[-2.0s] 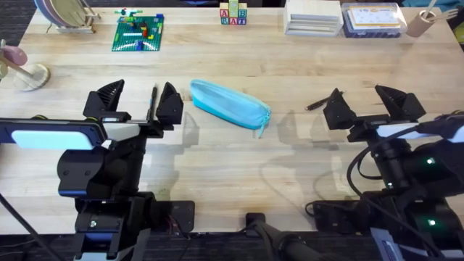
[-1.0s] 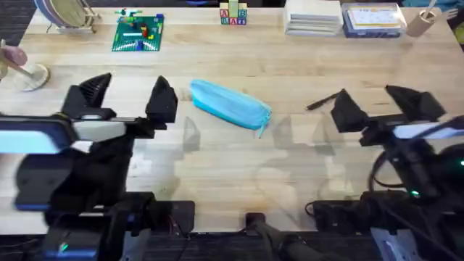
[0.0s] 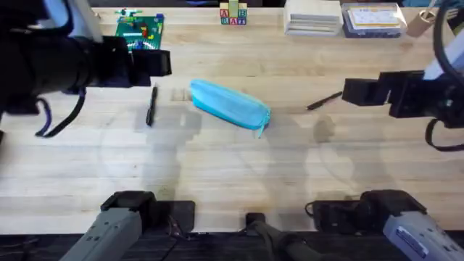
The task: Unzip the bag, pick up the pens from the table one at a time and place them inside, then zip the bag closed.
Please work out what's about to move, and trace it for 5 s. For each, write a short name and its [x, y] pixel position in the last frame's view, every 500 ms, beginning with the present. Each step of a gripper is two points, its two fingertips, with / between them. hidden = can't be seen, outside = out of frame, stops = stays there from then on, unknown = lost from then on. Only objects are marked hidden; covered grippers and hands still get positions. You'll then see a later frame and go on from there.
robot's left gripper: [109, 63]/[157, 63] [119, 68]/[163, 69] [133, 48]/[169, 69] [152, 25]/[177, 53] [185, 45]/[191, 78] [194, 56]/[193, 90] [199, 64]/[197, 96] [201, 65]/[198, 97] [201, 70]/[199, 92] [200, 81]/[200, 81] [200, 81]/[200, 81]
robot's right gripper: [350, 84]/[394, 83] [346, 87]/[387, 88] [346, 87]/[387, 88] [346, 87]/[387, 88] [346, 87]/[387, 88] [346, 87]/[387, 88] [346, 87]/[387, 88] [346, 87]/[387, 88] [346, 87]/[387, 88] [346, 87]/[387, 88] [338, 90]/[376, 92]

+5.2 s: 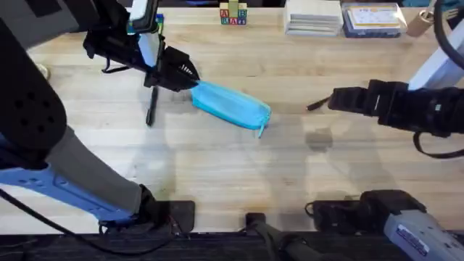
light blue zippered pencil pouch: [231, 104] [231, 104] [231, 104] [231, 104] [231, 104] [231, 104] [231, 105] [231, 106] [235, 108] [239, 109] [242, 105]
robot's right gripper: [333, 101]/[367, 109] [306, 109]/[339, 116] [269, 116]/[299, 121] [259, 118]/[288, 123] [258, 114]/[282, 119] [260, 115]/[280, 119] [260, 117]/[271, 119] [264, 119]/[265, 119] [274, 124]/[274, 124] [278, 121]/[278, 121] [280, 113]/[280, 113]

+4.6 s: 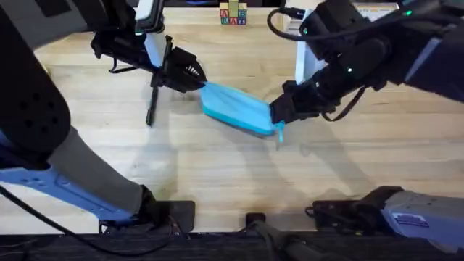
light blue zippered pencil pouch: [240, 109] [243, 104] [231, 95] [229, 97] [228, 100] [233, 105] stops
robot's left gripper: [206, 81]/[206, 81] [206, 82]/[205, 82] [197, 81]/[197, 81] [195, 80]/[195, 80] [198, 80]/[198, 80] [202, 80]/[202, 80] stops
robot's right gripper: [279, 121]/[279, 121] [281, 111]/[281, 111] [261, 92]/[261, 92] [254, 101]/[254, 101] [264, 100]/[264, 100] [257, 100]/[291, 91] [265, 107]/[300, 99] [290, 103]/[327, 92] [306, 111]/[341, 106] [297, 122]/[326, 114] [272, 130]/[292, 118]

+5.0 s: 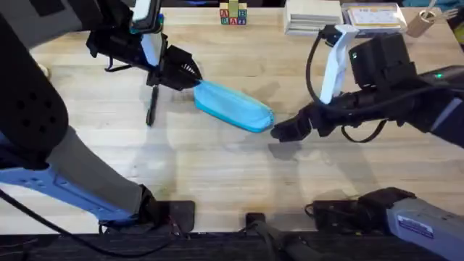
light blue zippered pencil pouch: [233, 106] [233, 106] [233, 106] [233, 106] [234, 107] [235, 107] [235, 104] [233, 101] [233, 96] [232, 91] [232, 92]
robot's right gripper: [272, 130]/[292, 118] [267, 129]/[285, 119] [266, 125]/[280, 117] [265, 120]/[273, 116] [268, 119]/[269, 119] [277, 120]/[277, 120] [272, 105]/[272, 105] [270, 98]/[270, 98] [260, 79]/[260, 79] [252, 78]/[252, 78] [250, 88]/[271, 86]

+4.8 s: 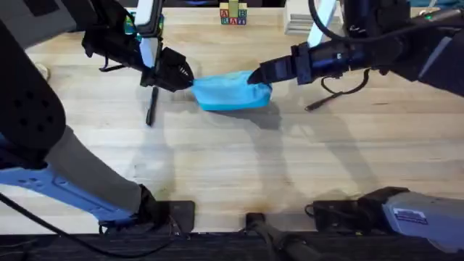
robot's right gripper: [248, 78]/[255, 77] [262, 72]/[287, 66] [279, 91]/[308, 85] [291, 98]/[323, 100] [292, 102]/[322, 96] [296, 98]/[320, 81] [298, 98]/[312, 77] [286, 99]/[292, 74] [279, 99]/[282, 77] [274, 104]/[275, 84] [274, 100]/[275, 86]

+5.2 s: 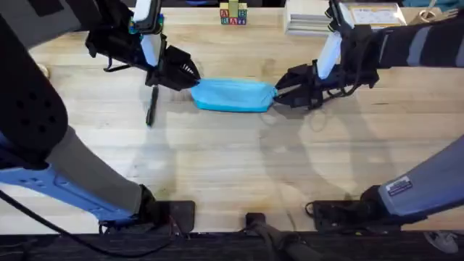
robot's right gripper: [274, 97]/[274, 88] [274, 94]/[274, 92] [275, 92]/[275, 92] [286, 74]/[286, 74] [300, 53]/[300, 53] [315, 68]/[315, 68] [307, 81]/[325, 80] [292, 92]/[308, 98] [272, 91]/[288, 98] [269, 82]/[283, 93] [262, 79]/[277, 94]

